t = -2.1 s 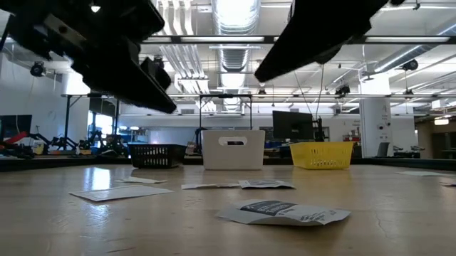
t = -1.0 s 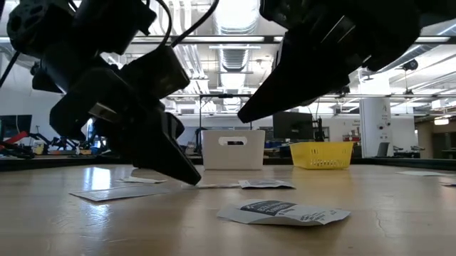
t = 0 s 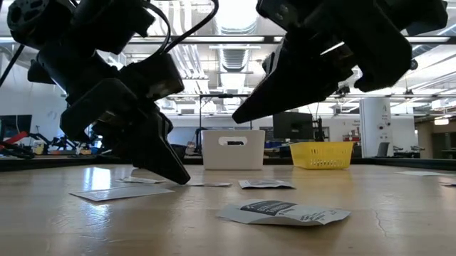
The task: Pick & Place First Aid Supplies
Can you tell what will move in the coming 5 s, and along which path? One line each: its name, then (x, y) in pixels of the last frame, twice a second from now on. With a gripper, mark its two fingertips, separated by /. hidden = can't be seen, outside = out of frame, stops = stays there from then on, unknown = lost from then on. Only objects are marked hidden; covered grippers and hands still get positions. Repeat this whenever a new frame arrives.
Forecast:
small white sachet: (202, 185) (201, 185) (199, 185) (198, 185) (194, 184) (191, 183) (191, 181) (195, 179) (193, 178) (191, 179) (189, 179)
robot's left gripper: (184, 181)/(184, 181) (176, 189)/(176, 189) (173, 191)/(173, 191) (175, 190)/(175, 190) (172, 192)/(172, 192) (166, 195)/(166, 195) (168, 194)/(168, 194) (181, 187)/(181, 187) (185, 183)/(185, 183) (185, 184)/(189, 178) (178, 190)/(181, 187)
robot's right gripper: (234, 121)/(234, 120) (225, 111)/(225, 111) (239, 123)/(236, 120) (222, 173)/(214, 163) (222, 188)/(214, 178) (226, 191)/(219, 182) (217, 187)/(211, 179) (211, 183)/(210, 181) (209, 182)/(209, 182) (209, 185)/(209, 185) (204, 182)/(202, 179)

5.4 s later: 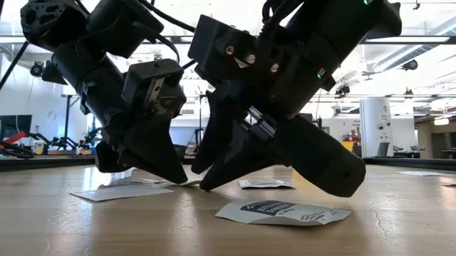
small white sachet: (187, 180) (189, 178) (191, 176) (192, 174) (194, 170) (203, 143) (226, 96) (258, 99) (289, 102) (304, 115) (311, 137)
robot's left gripper: (173, 194)/(173, 194) (175, 192)/(176, 192) (183, 185)/(184, 185) (191, 177)/(192, 176) (194, 164)/(199, 155) (166, 120)/(168, 111) (152, 101)/(153, 93) (155, 93)/(154, 85) (161, 89)/(160, 80) stops
robot's right gripper: (204, 188)/(197, 173) (194, 172)/(191, 163) (189, 172)/(189, 170) (192, 176)/(192, 176) (195, 176)/(195, 176) (199, 131)/(199, 131) (224, 77)/(224, 77) (263, 68)/(263, 68) (295, 85)/(295, 85) (304, 107)/(304, 107) (307, 132)/(307, 132)

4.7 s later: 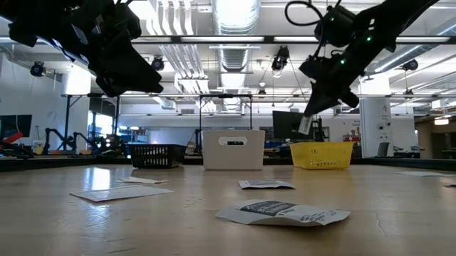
small white sachet: (306, 124) (314, 146) hidden hidden hidden hidden hidden hidden hidden hidden hidden
robot's left gripper: (161, 89)/(161, 81) (161, 90)/(161, 81) (161, 90)/(160, 81) (154, 101)/(154, 92) (146, 97)/(142, 86) (164, 93)/(160, 81) (219, 105)/(217, 98) (240, 119)/(240, 119) (252, 138)/(252, 138) (251, 172)/(251, 172) (243, 183)/(243, 183)
robot's right gripper: (304, 116)/(304, 116) (315, 142)/(316, 142) (303, 121)/(308, 122) (299, 97)/(302, 99) (295, 67)/(295, 67) (300, 72)/(300, 72) (316, 116)/(316, 116) (316, 108)/(316, 108) (306, 103)/(306, 103) (301, 111)/(301, 111) (298, 129)/(297, 129)

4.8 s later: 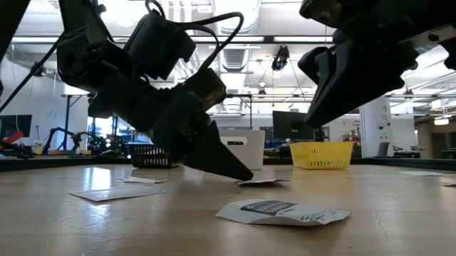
antiseptic towelette packet: (263, 182) (261, 181) (260, 181) (258, 179) (254, 171) (254, 168) (254, 160) (254, 120) (279, 90) (268, 80) (257, 69)
robot's left gripper: (247, 177)/(247, 177) (238, 190)/(238, 190) (237, 192)/(237, 192) (233, 197)/(233, 197) (230, 200)/(230, 200) (241, 189)/(241, 189) (233, 153)/(233, 153) (219, 110)/(219, 110) (223, 103)/(220, 99) (233, 87)/(230, 79) (239, 67)/(235, 58)
robot's right gripper: (308, 126)/(308, 126) (288, 159)/(280, 152) (288, 172)/(273, 157) (272, 182)/(263, 168) (260, 164)/(256, 155) (256, 165)/(255, 165) (258, 165)/(258, 165) (257, 112)/(257, 112) (287, 80)/(287, 80) (280, 62)/(280, 62) (253, 50)/(253, 50)

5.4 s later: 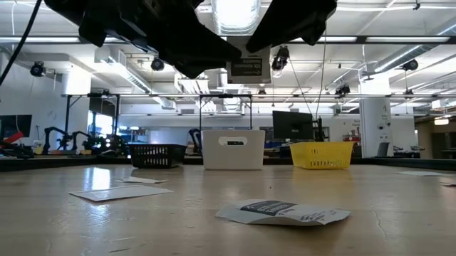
antiseptic towelette packet: (249, 60) (247, 60) (217, 88) (191, 90) (171, 98) (162, 117) (162, 129) (164, 144) (164, 146) stops
robot's left gripper: (240, 61)/(238, 57) (237, 62)/(237, 62) (213, 96)/(213, 96) (188, 84)/(188, 84) (165, 96)/(165, 96) (159, 116)/(159, 116) (159, 124)/(159, 124) (164, 135)/(164, 135) (162, 135)/(165, 134) (173, 118)/(178, 115) (185, 108)/(188, 105)
robot's right gripper: (250, 52)/(250, 52) (247, 53)/(248, 53) (256, 42)/(259, 49) (269, 37)/(271, 43) (271, 39)/(272, 44) (271, 40)/(272, 43) (271, 39)/(272, 43) (271, 39)/(272, 42) (274, 45)/(275, 49) (282, 50)/(282, 53) (302, 37)/(301, 38)

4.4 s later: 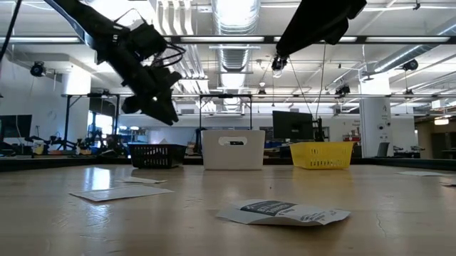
antiseptic towelette packet: (283, 213) (283, 213) (283, 213) (283, 213) (283, 213) (283, 213) (283, 213) (283, 213) (281, 212) (271, 210) (266, 208)
robot's left gripper: (170, 123)/(175, 120) (182, 110)/(186, 107) (190, 95)/(192, 90) (184, 69)/(183, 67) (210, 78)/(210, 78) (223, 95)/(223, 95) (231, 121)/(231, 121) (254, 172)/(254, 172) (249, 197)/(249, 197) (239, 209)/(239, 209) (226, 223)/(226, 223)
robot's right gripper: (280, 52)/(280, 54) (297, 38)/(297, 40) (317, 61)/(316, 63) (314, 78)/(310, 80) (340, 90)/(333, 93) (365, 152)/(355, 154) (363, 151)/(354, 153) (359, 155)/(350, 157) (378, 195)/(368, 194) (349, 186)/(339, 184) (343, 194)/(302, 169)

